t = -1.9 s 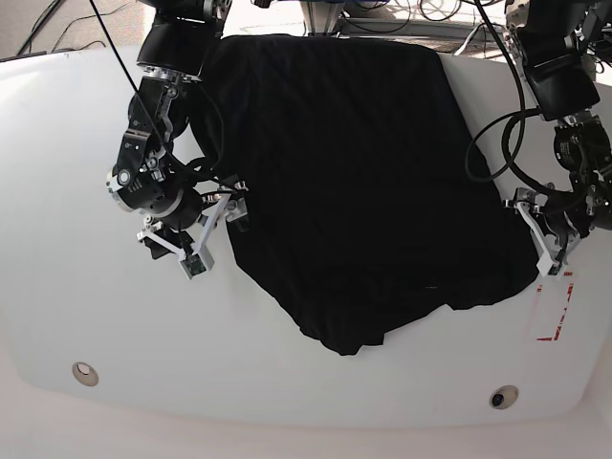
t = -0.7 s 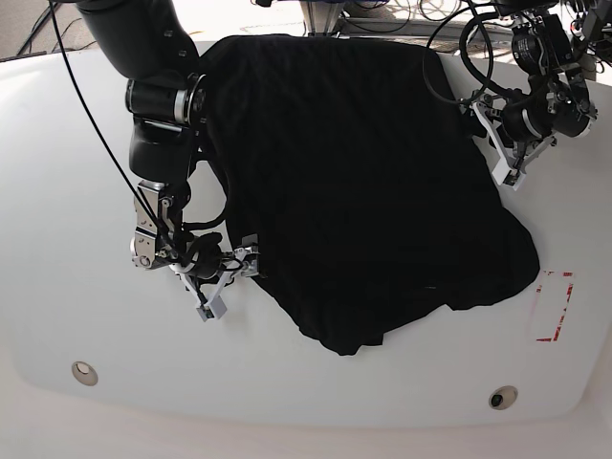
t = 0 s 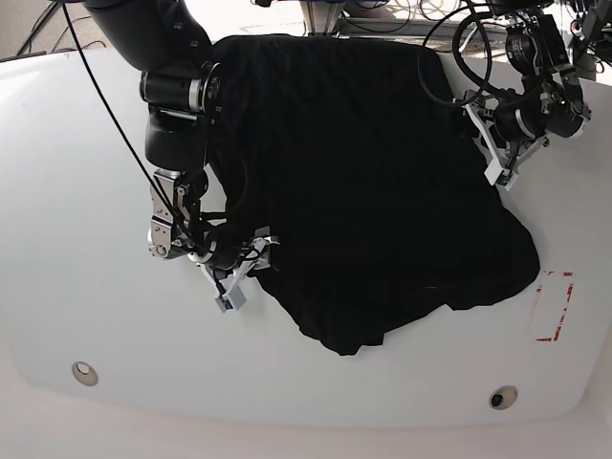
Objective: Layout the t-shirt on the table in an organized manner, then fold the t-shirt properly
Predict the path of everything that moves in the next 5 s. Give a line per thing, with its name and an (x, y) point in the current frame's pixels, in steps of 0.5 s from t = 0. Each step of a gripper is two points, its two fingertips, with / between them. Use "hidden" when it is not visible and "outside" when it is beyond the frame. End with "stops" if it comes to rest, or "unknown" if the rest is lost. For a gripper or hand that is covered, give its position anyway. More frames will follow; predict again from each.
black t-shirt: (358, 180) (358, 180) (358, 180) (358, 180) (358, 180) (353, 178) (341, 177) (331, 176) stops
robot's left gripper: (480, 148)/(453, 138) (457, 157)/(430, 149) (457, 148)/(431, 141) (455, 147)/(430, 142) (441, 156)/(436, 156) (448, 194)/(444, 193) (469, 246)/(465, 245) (481, 258)/(462, 253) (492, 246)/(463, 236) (486, 209)/(456, 196) (482, 187)/(455, 175)
robot's right gripper: (283, 264)/(260, 268) (284, 264)/(261, 268) (284, 263)/(260, 267) (284, 262)/(260, 266) (273, 260)/(269, 260) (250, 247)/(249, 247) (215, 188)/(214, 188) (220, 167)/(183, 176) (227, 225)/(175, 249) (278, 241)/(238, 273) (289, 247)/(258, 268)

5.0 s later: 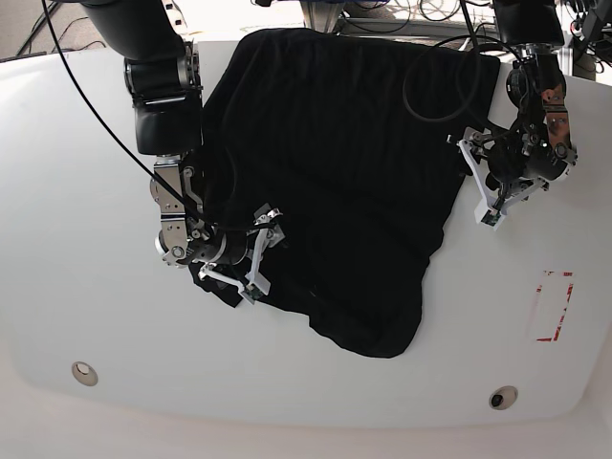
robot's left gripper: (482, 187)/(455, 175) (477, 180)/(452, 169) (454, 159)/(430, 148) (453, 132)/(429, 121) (481, 135)/(448, 121) (502, 138)/(469, 124) (495, 116)/(462, 103) (488, 123)/(457, 111) (440, 116)/(424, 108) (445, 133)/(439, 130) (502, 227)/(496, 224)
robot's right gripper: (289, 247)/(258, 268) (285, 250)/(262, 266) (272, 267)/(271, 268) (260, 291)/(259, 292) (254, 292)/(253, 293) (255, 290)/(254, 291) (255, 290)/(254, 291) (254, 291)/(253, 291) (254, 291)/(253, 291) (253, 291)/(252, 292) (238, 327)/(237, 327)

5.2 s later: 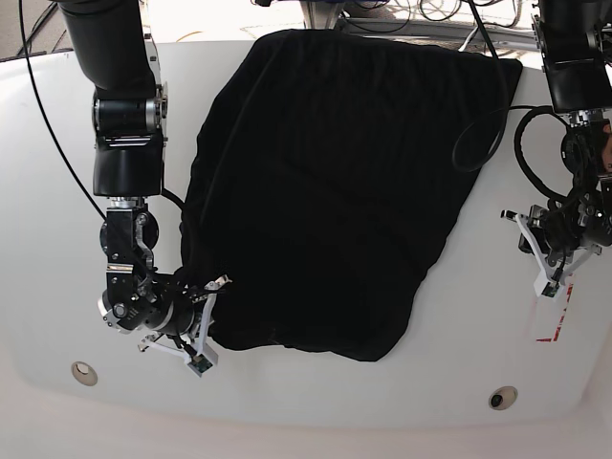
black t-shirt: (334, 184) (332, 181) (330, 177) (329, 175) (329, 175) (329, 175) (329, 175) (333, 178) (340, 187) (352, 217) (361, 282)
robot's left gripper: (526, 254)/(519, 252) (522, 234)/(506, 224) (509, 156)/(485, 137) (514, 124)/(485, 103) (500, 118)/(470, 97) (484, 117)/(459, 99) (467, 112)/(458, 106) (464, 116)/(463, 115) (491, 175)/(490, 174) (519, 268)/(518, 267) (561, 357)/(560, 356)
robot's right gripper: (220, 330)/(219, 330) (173, 306)/(172, 307) (181, 303)/(180, 304) (193, 304)/(192, 304) (196, 304)/(195, 304) (195, 304)/(194, 304) (196, 304)/(194, 304) (196, 304)/(194, 304) (195, 303)/(194, 304) (189, 329)/(187, 330) (169, 393)/(168, 393)

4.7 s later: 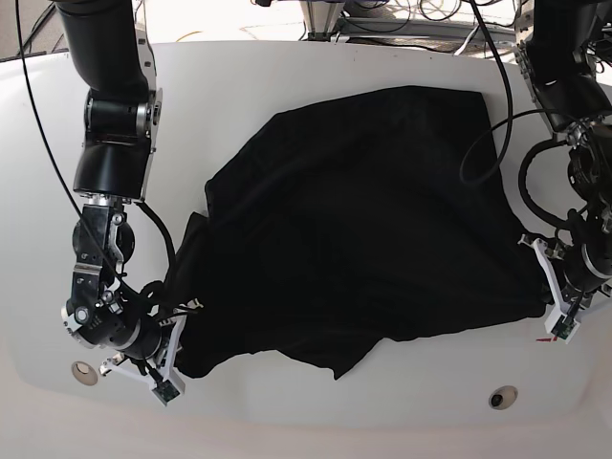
black t-shirt: (358, 235) (363, 314) (360, 322) (356, 330) (356, 251) (361, 239) stops
robot's left gripper: (538, 299)/(537, 299) (573, 392)/(572, 392) (600, 452)/(599, 452) (566, 351)/(565, 351) (549, 201)/(548, 200) (548, 165)/(540, 159) (557, 180)/(532, 162) (559, 186)/(534, 169) (559, 186)/(533, 168) (559, 186)/(533, 168) (558, 192)/(533, 175)
robot's right gripper: (181, 353)/(180, 354) (162, 423)/(161, 424) (130, 451)/(128, 451) (143, 354)/(142, 355) (167, 231)/(166, 232) (189, 182)/(161, 199) (181, 218)/(132, 242) (213, 278)/(167, 293) (244, 272)/(204, 280) (263, 263)/(223, 272) (263, 261)/(239, 268)

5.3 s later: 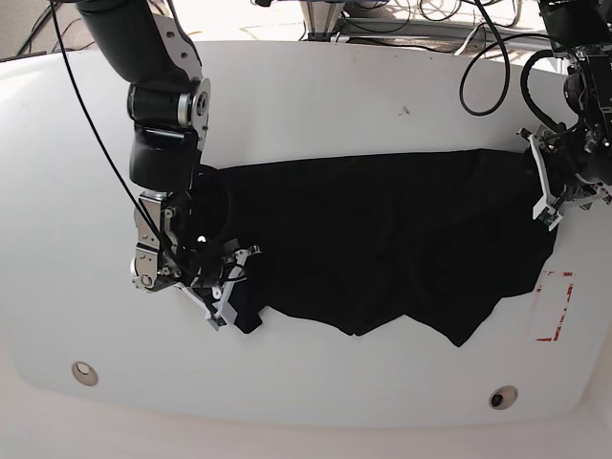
robot's right gripper: (256, 270)/(244, 273) (238, 290)/(229, 294) (258, 270)/(224, 285) (258, 264)/(223, 278) (258, 261)/(224, 274) (254, 263)/(230, 272) (259, 261)/(237, 270) (253, 261)/(222, 273) (256, 253)/(230, 262) (261, 253)/(245, 259) (256, 265)/(241, 272)

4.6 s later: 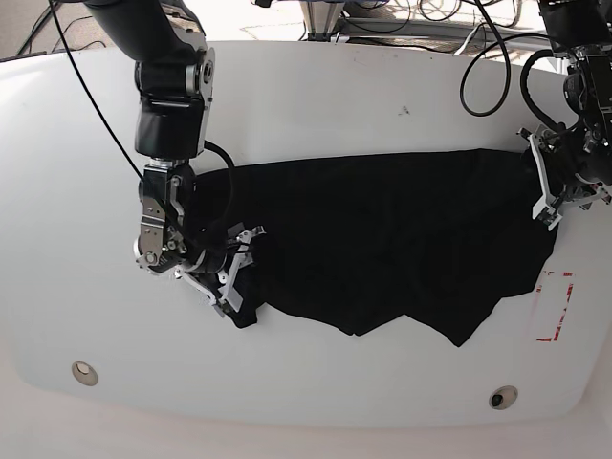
robot's left gripper: (549, 191)/(524, 173) (549, 191)/(524, 172) (549, 190)/(524, 172) (549, 191)/(524, 172) (549, 190)/(524, 172) (569, 195)/(543, 179) (598, 191)/(572, 177) (601, 177)/(567, 162) (603, 158)/(571, 154) (599, 171)/(569, 170) (579, 168)/(550, 166)
robot's right gripper: (260, 258)/(243, 265) (255, 265)/(243, 271) (262, 260)/(238, 270) (257, 257)/(249, 261) (247, 280)/(246, 281) (228, 270)/(226, 271) (254, 201)/(252, 202) (256, 193)/(254, 194) stops

